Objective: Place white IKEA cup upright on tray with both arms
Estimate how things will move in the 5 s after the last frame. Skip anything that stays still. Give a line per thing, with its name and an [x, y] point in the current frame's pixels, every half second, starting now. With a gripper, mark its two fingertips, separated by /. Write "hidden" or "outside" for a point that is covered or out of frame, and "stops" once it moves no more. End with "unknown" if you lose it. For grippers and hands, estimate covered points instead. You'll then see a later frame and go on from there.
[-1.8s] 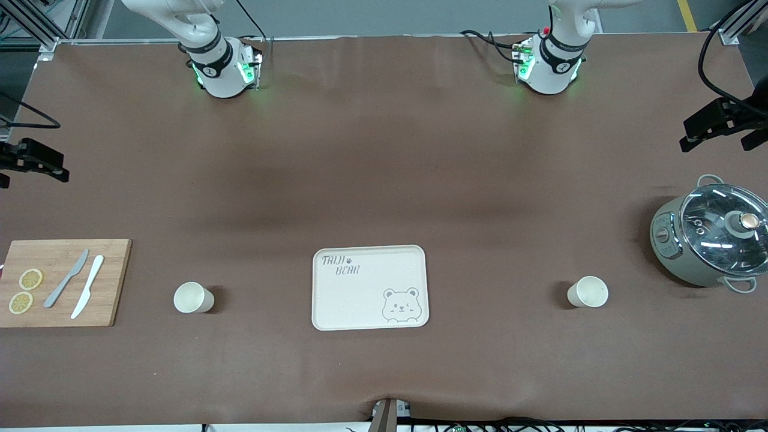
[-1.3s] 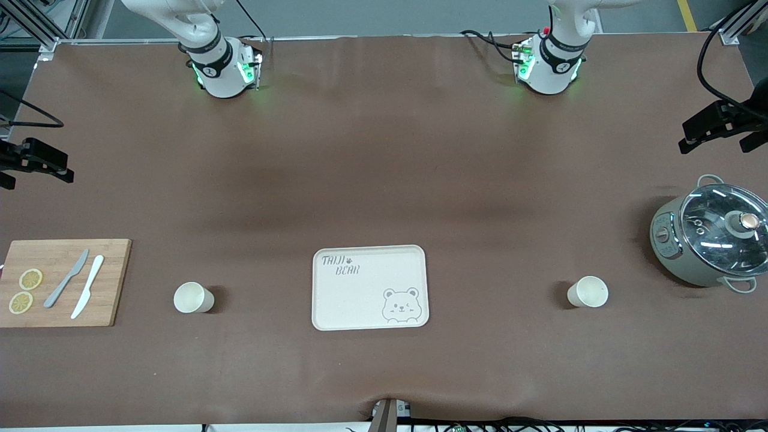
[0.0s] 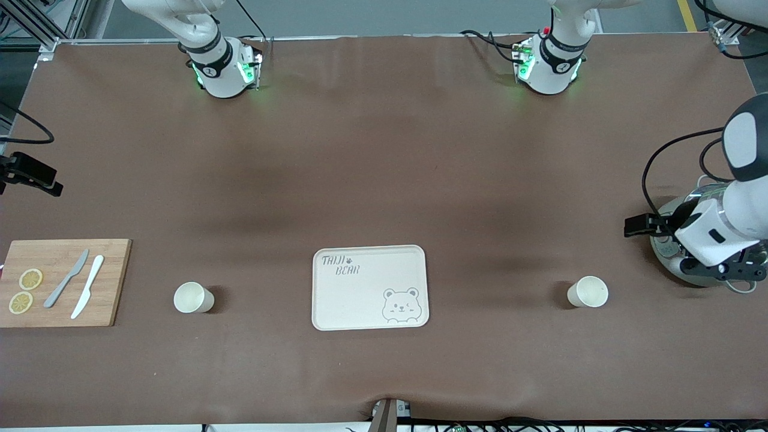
white cup: [588, 292] [588, 292] [588, 292] [588, 292] [588, 292] [588, 291] [588, 289] [587, 289] [566, 287] [520, 277] [471, 268]
robot's left gripper: [627, 233]/[671, 237] [616, 259]/[658, 265] [609, 279]/[647, 285] [597, 284]/[632, 290] [590, 285]/[624, 291] [589, 287]/[613, 292] [597, 290]/[601, 290] [597, 291]/[599, 291] [584, 294]/[586, 294] [539, 281]/[541, 281] [481, 267]/[483, 267]
robot's right gripper: [7, 191]/[60, 192] [18, 212]/[69, 213] [63, 265]/[108, 266] [93, 291]/[133, 290] [123, 299]/[159, 299] [144, 303]/[178, 302] [149, 303]/[183, 302] [155, 301]/[188, 300] [158, 302]/[189, 301] [172, 302]/[184, 302] [179, 302]/[180, 302]

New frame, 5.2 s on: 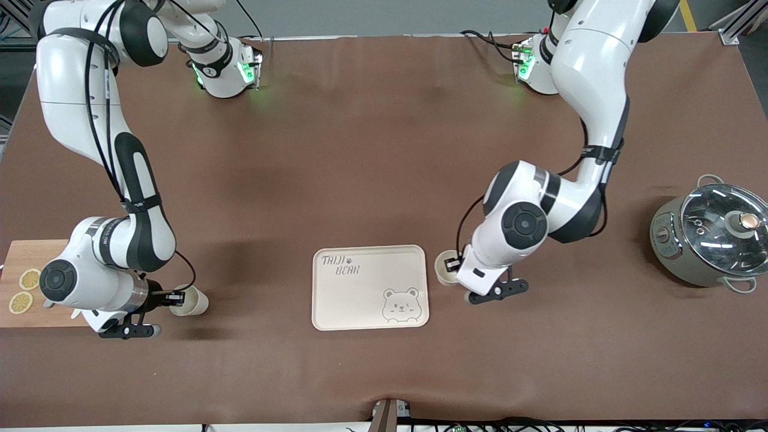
white cup: [188, 301] [206, 303] [245, 295] [287, 283] [312, 281] [327, 283] [337, 285] stops
white cup: [450, 268] [425, 268] [409, 267] stops
robot's left gripper: [463, 267]/[464, 266] [433, 271]/[434, 271] [418, 265]/[420, 265] [413, 271]/[430, 265] [419, 265]/[453, 254] [442, 250]/[480, 241] [506, 241]/[549, 234] [573, 231]/[621, 227] [622, 219]/[671, 214] [644, 193]/[693, 188] [654, 188]/[704, 183]
robot's right gripper: [178, 302]/[180, 302] [190, 305]/[191, 305] [234, 293]/[235, 293] [280, 277]/[281, 277] [303, 279]/[304, 279] [319, 281]/[320, 281] [330, 281]/[331, 281] [322, 278]/[337, 286] [287, 255]/[320, 270] [178, 152]/[220, 162] [55, 139]/[100, 140]

